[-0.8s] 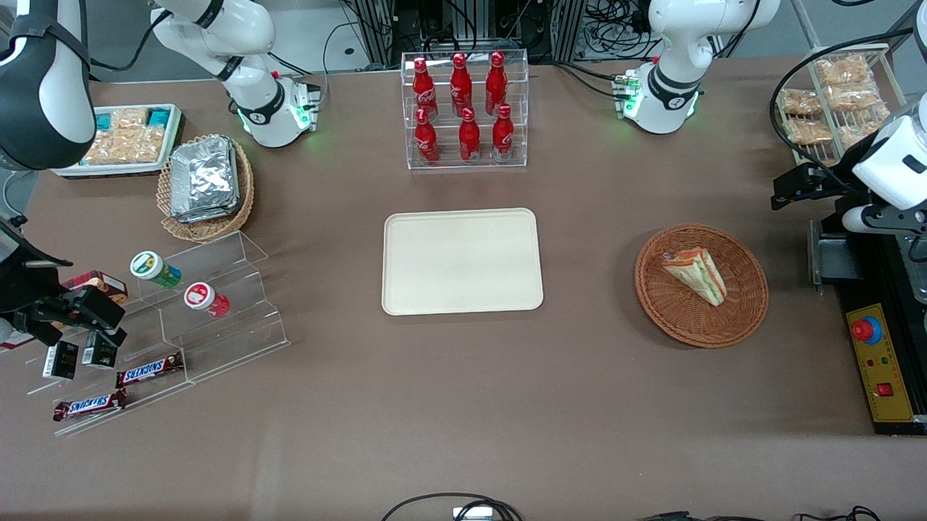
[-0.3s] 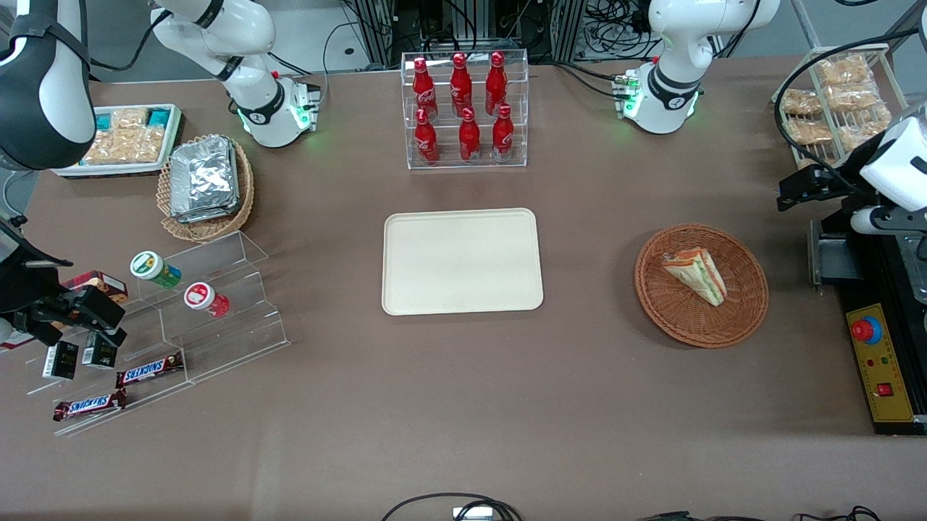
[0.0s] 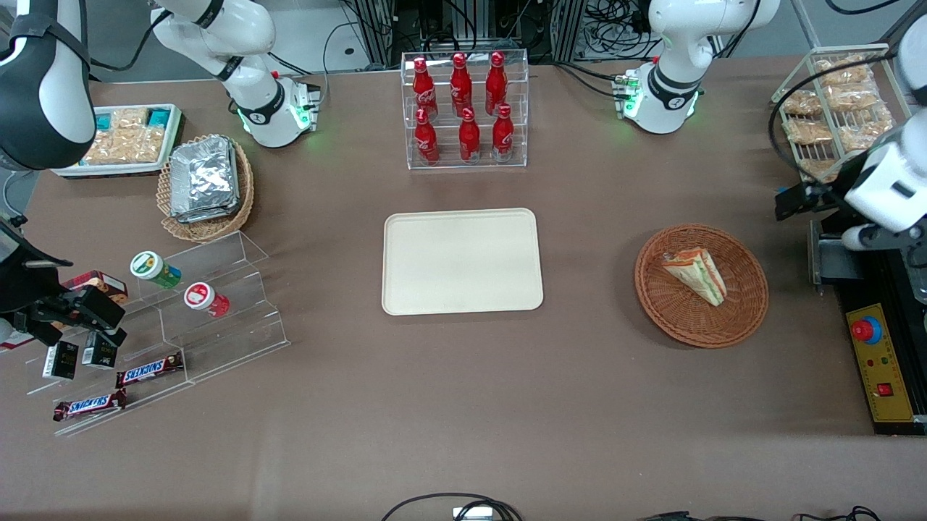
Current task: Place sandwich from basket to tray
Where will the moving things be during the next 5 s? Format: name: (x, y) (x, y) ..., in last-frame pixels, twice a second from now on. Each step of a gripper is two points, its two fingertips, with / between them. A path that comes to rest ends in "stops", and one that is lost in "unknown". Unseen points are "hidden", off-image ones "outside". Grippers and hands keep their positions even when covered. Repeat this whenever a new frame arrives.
wrapped triangular sandwich: (697, 274) (697, 274) (697, 274) (697, 274) (697, 274) (697, 275) (703, 272) (682, 266) (628, 263) (574, 259) (548, 255)
gripper: (781, 214)/(839, 211) (733, 249)/(778, 234) (702, 265)/(738, 246) (692, 271)/(723, 251) (681, 278)/(709, 257) (684, 276)/(697, 265) (697, 268)/(704, 263) (692, 257)/(700, 253) (627, 251)/(637, 249) (563, 237)/(572, 237) (513, 230)/(521, 232)

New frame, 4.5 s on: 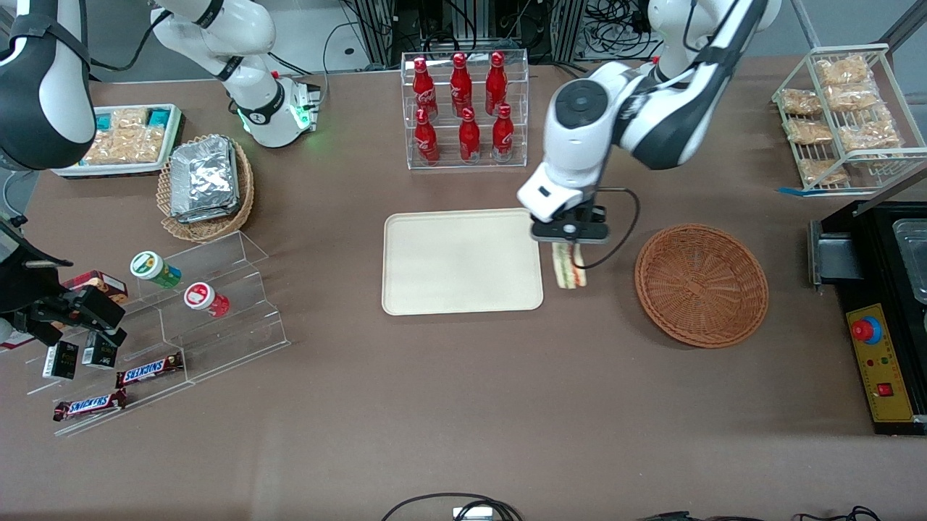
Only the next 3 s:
wrapped triangular sandwich: (569, 259) (546, 255) (523, 251) (505, 247) stops
gripper: (559, 237)/(568, 237) (511, 230)/(519, 231) (501, 234)/(508, 235) (496, 235)/(509, 237) (487, 250)/(526, 250) (564, 286)/(608, 271) (648, 281)/(695, 262)

